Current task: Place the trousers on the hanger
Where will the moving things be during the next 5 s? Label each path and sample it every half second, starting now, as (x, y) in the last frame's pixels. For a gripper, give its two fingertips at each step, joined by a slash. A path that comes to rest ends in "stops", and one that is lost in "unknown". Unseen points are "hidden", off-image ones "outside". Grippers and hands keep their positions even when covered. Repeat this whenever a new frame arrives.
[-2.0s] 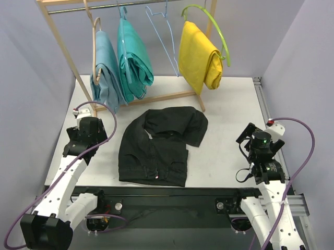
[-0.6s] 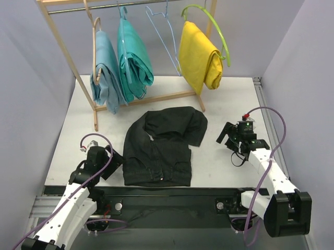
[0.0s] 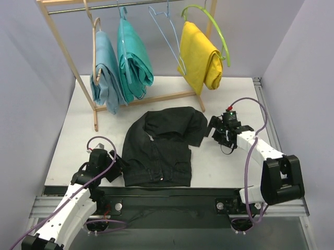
black trousers: (162, 146) (161, 146) (144, 140) (138, 139) (152, 145) (159, 141) (159, 141) (159, 142) (159, 141) (161, 139) (164, 137)
left gripper: (114, 152)/(129, 166) (123, 165)/(126, 168) (97, 145)/(100, 147) (87, 133)/(90, 134) (86, 121)/(89, 123) (86, 115)/(92, 115) (71, 123)/(93, 119) (70, 139)/(99, 135) (88, 155)/(108, 151) (95, 150)/(103, 149) (96, 149)/(101, 148)
right gripper: (206, 135)/(220, 145) (195, 135)/(207, 141) (199, 138)/(203, 141) (216, 132)/(219, 135) (249, 117)/(251, 119) (255, 108)/(259, 111) (243, 113)/(256, 121) (229, 141)/(244, 152) (224, 163)/(236, 176) (225, 165)/(231, 172) (234, 153)/(237, 156)

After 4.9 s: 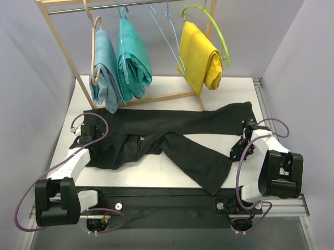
black trousers: (163, 137) (170, 135) (170, 135) (170, 135) (169, 135) (167, 133) (168, 133) (168, 133) (169, 134) (173, 132) (173, 136)
left gripper: (97, 148)/(101, 148) (92, 155)/(99, 153) (84, 175)/(99, 155) (89, 176)/(102, 159) (90, 166)/(96, 159) (86, 154)/(89, 151) (85, 154)/(88, 152) (85, 154)/(88, 152) (84, 151)/(87, 149) (81, 146)/(84, 144) (78, 150)/(81, 149)
right gripper: (230, 157)/(233, 160) (265, 125)/(267, 127) (261, 128)/(264, 130) (260, 127)/(263, 129) (259, 120)/(265, 127) (259, 125)/(270, 139) (253, 142)/(260, 159) (254, 144)/(256, 159) (258, 147)/(260, 151) (270, 140)/(273, 143) (273, 146)/(275, 148)

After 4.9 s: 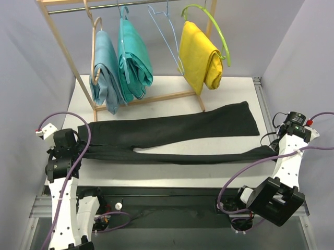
black trousers: (173, 136) (175, 135) (172, 132) (169, 128) stops
left gripper: (78, 152)/(81, 150) (75, 141)/(78, 139) (81, 128)/(84, 127) (87, 118)/(90, 117) (92, 113)/(95, 112) (86, 112)/(102, 107) (79, 113)/(103, 106) (81, 139)/(100, 120) (87, 145)/(100, 127) (92, 137)/(97, 133) (92, 137)/(96, 133)
right gripper: (272, 147)/(275, 150) (274, 134)/(277, 136) (265, 117)/(268, 119) (259, 108)/(262, 109) (255, 106)/(258, 108) (251, 95)/(267, 102) (247, 97)/(264, 105) (253, 107)/(266, 119) (254, 117)/(263, 131) (254, 121)/(260, 137) (252, 124)/(256, 138)

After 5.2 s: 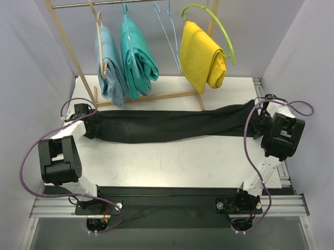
black trousers: (169, 125) (170, 127) (172, 138) stops
left gripper: (92, 136)/(95, 133) (91, 137)/(94, 134) (87, 141)/(91, 138) (86, 145)/(90, 142) stops
right gripper: (252, 125)/(255, 138) (253, 128)/(255, 132) (255, 133)/(259, 139) (250, 117)/(261, 131) (239, 113)/(254, 127) (242, 113)/(254, 124) (245, 112)/(254, 120) (249, 113)/(256, 123) (257, 121)/(262, 136) (260, 132)/(266, 147) (259, 134)/(263, 147)

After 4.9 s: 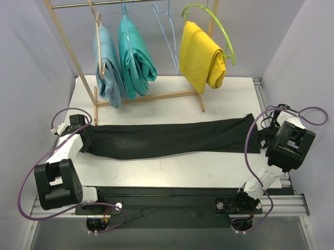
left gripper: (87, 147)/(90, 144) (87, 147)/(90, 144) (87, 148)/(91, 145) (87, 148)/(91, 145) (87, 149)/(91, 144) (86, 150)/(92, 142) (83, 154)/(92, 138) (82, 155)/(92, 137) (82, 159)/(91, 139) (80, 156)/(88, 140) (80, 144)/(83, 140)
right gripper: (259, 133)/(264, 148) (260, 137)/(262, 143) (262, 140)/(264, 143) (261, 137)/(265, 145) (252, 131)/(260, 142) (236, 120)/(250, 135) (234, 120)/(248, 135) (234, 120)/(248, 135) (234, 120)/(248, 135) (233, 119)/(247, 134) (231, 119)/(246, 133)

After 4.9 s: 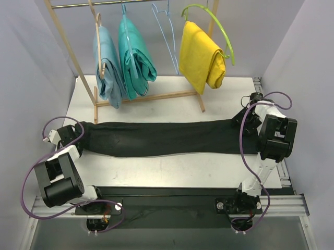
black trousers: (171, 138) (170, 138) (172, 140) (177, 143) (184, 146) (188, 146) (191, 146) (199, 145) (206, 142) (216, 137) (218, 135)
left gripper: (80, 145)/(83, 141) (78, 137)/(81, 134) (79, 123)/(82, 121) (108, 118)/(111, 118) (135, 118)/(138, 120) (165, 125)/(168, 128) (184, 125)/(187, 128) (167, 120)/(191, 126) (146, 121)/(162, 137) (161, 126)/(164, 146) (174, 127)/(177, 147)
right gripper: (232, 119)/(246, 134) (225, 119)/(240, 129) (209, 117)/(218, 128) (185, 113)/(193, 127) (166, 111)/(174, 127) (167, 113)/(177, 131) (179, 117)/(185, 128) (193, 124)/(196, 129) (212, 120)/(213, 124) (224, 112)/(225, 116) (225, 108)/(227, 112)

